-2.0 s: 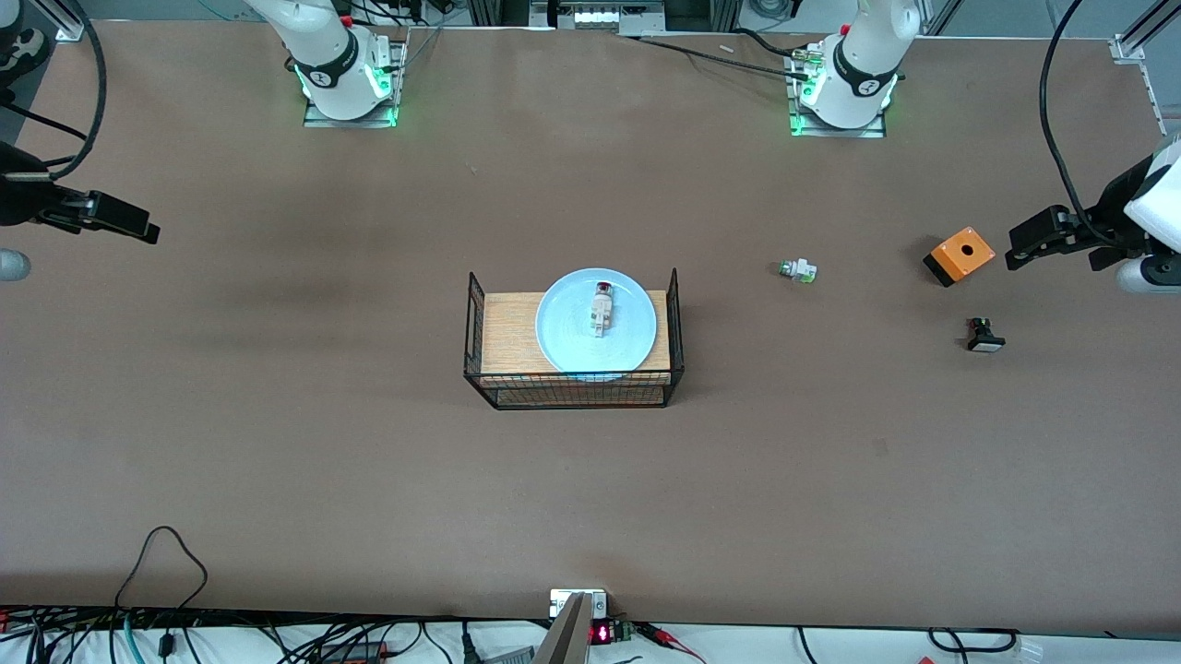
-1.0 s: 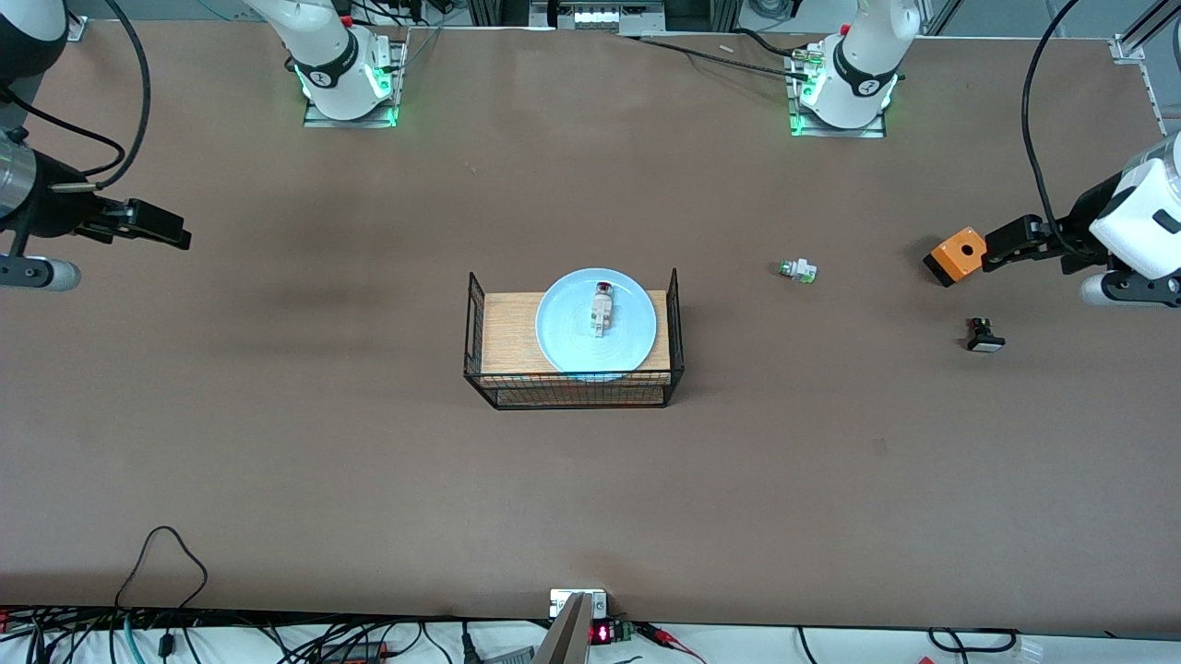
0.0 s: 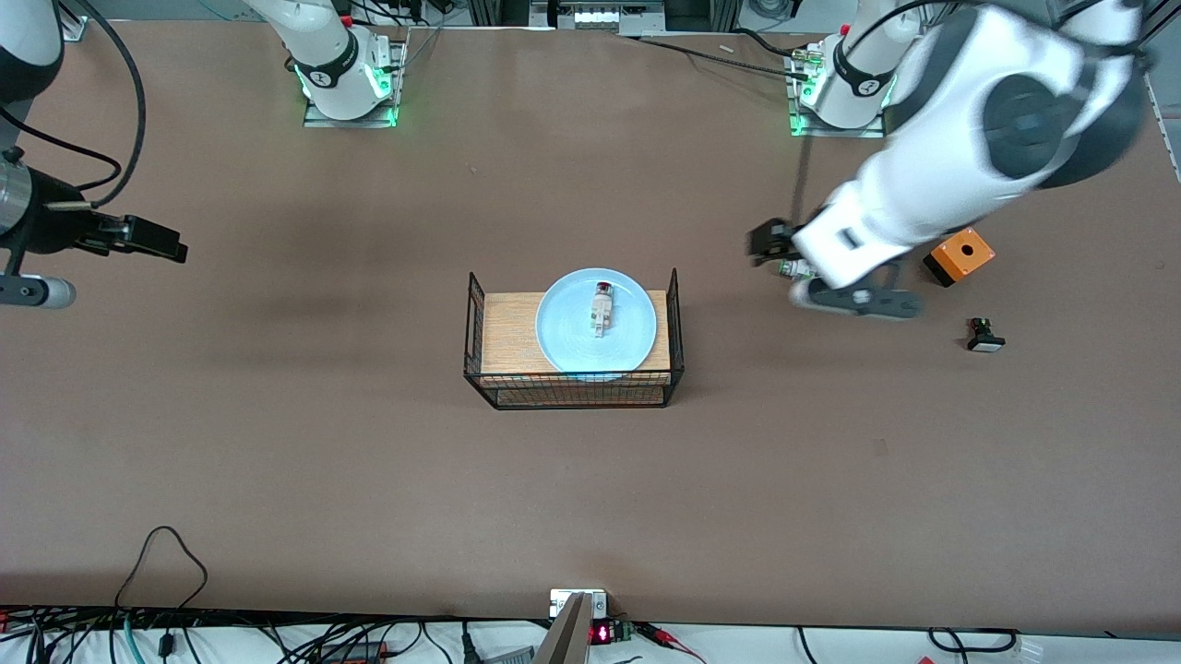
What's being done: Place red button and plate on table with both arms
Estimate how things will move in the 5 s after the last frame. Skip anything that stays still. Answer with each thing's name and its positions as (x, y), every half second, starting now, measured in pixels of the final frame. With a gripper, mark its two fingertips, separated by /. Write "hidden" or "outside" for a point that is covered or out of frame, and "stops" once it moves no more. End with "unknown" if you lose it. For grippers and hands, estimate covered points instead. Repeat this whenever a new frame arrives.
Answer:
red button with white body: (602, 308) (602, 308) hidden hidden hidden hidden hidden hidden hidden (1009, 353) (993, 369)
robot's left gripper: (753, 260)/(817, 270) (628, 255)/(690, 255) (590, 297)/(648, 296) (576, 311)/(632, 312) (573, 307)/(623, 310) (587, 311)/(607, 313) (581, 302)/(604, 303) (622, 266)/(648, 268) (818, 291)/(846, 293) (989, 349)/(1016, 350) (981, 368)/(1004, 368)
robot's right gripper: (110, 249)/(181, 255) (130, 257)/(199, 263) (139, 261)/(208, 266) (147, 282)/(214, 287) (175, 296)/(242, 298) (190, 299)/(257, 301) (238, 287)/(302, 300) (348, 273)/(402, 305) (416, 278)/(466, 312) (471, 282)/(515, 319) (503, 290)/(544, 328)

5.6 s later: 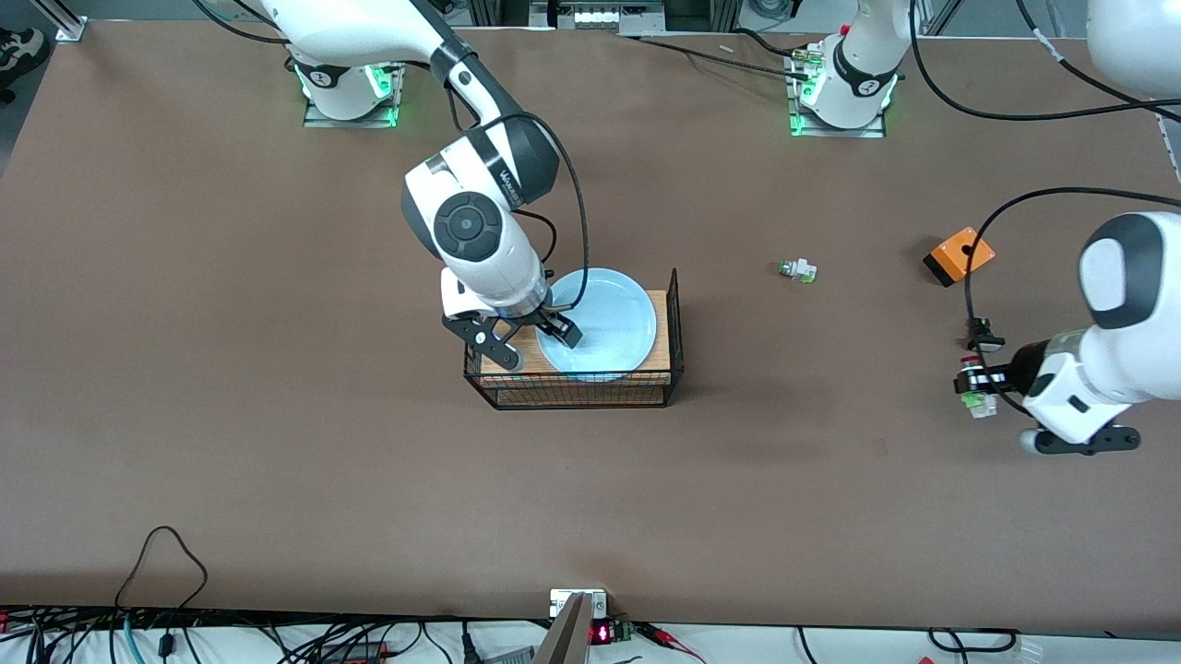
light blue plate: (596, 325) (605, 325) (613, 328) (599, 301) (534, 278) (415, 277) (296, 275) (237, 299) (254, 349) (278, 384) (287, 403)
red button with white body: (976, 387) (938, 370) (923, 361) (917, 356) (909, 352) (896, 349) (884, 345) stops
robot's left gripper: (956, 387)/(977, 386) (920, 371)/(939, 370) (908, 361)/(926, 360) (902, 355)/(920, 354) (896, 351)/(913, 351) (883, 352)/(900, 352) (868, 343)/(884, 343) (862, 343)/(892, 344) (890, 346)/(941, 348) (958, 367)/(1018, 369) (1002, 344)/(1069, 345)
robot's right gripper: (523, 311)/(565, 339) (542, 315)/(564, 329) (561, 309)/(565, 312) (548, 271)/(549, 272) (528, 216)/(530, 217) (413, 200)/(415, 201) (202, 254)/(204, 254) (166, 297)/(168, 297) (205, 355)/(207, 355) (230, 392)/(231, 392) (243, 415)/(244, 415)

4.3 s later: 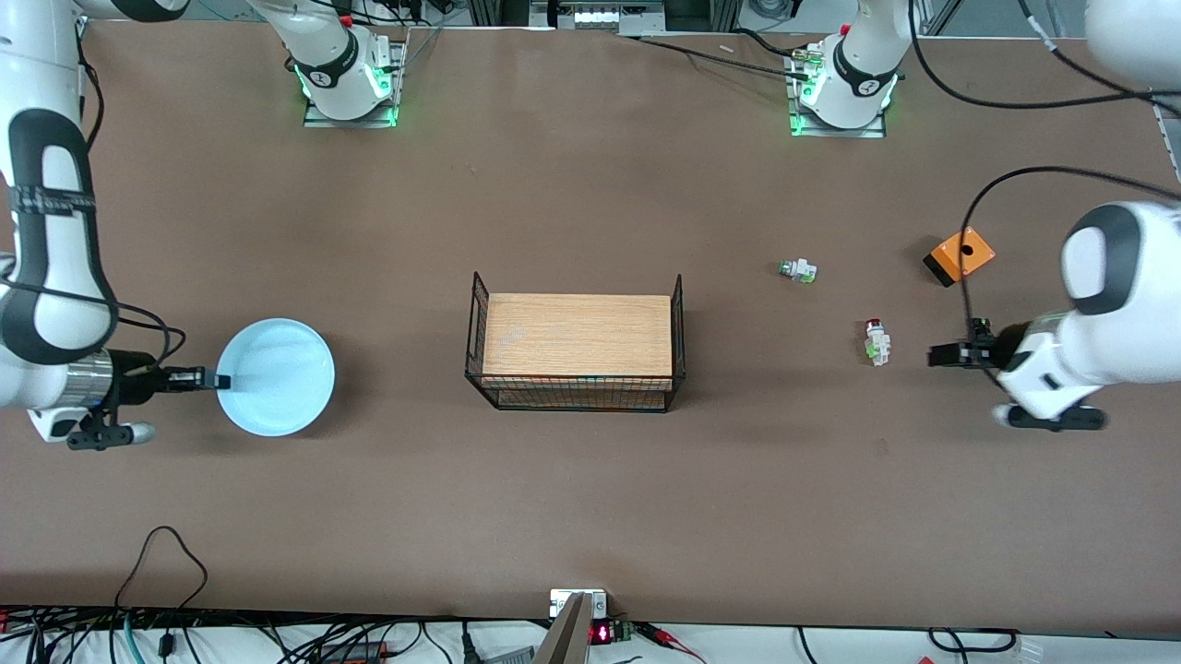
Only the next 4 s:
light blue plate: (275, 376) (285, 401) (291, 405) (296, 408) stops
robot's left gripper: (933, 361)/(989, 363) (995, 357)/(1061, 358) (1012, 328)/(1082, 327) (1046, 303)/(1118, 298) (1054, 282)/(1128, 272) (1034, 286)/(1107, 277) (1021, 270)/(1094, 263) stops
robot's right gripper: (225, 383)/(227, 383) (235, 408)/(236, 408) (249, 417)/(251, 417) (230, 424)/(259, 416) (218, 441)/(259, 423) (216, 403)/(270, 390) (203, 335)/(267, 329) (200, 303)/(263, 298) (176, 263)/(245, 259)

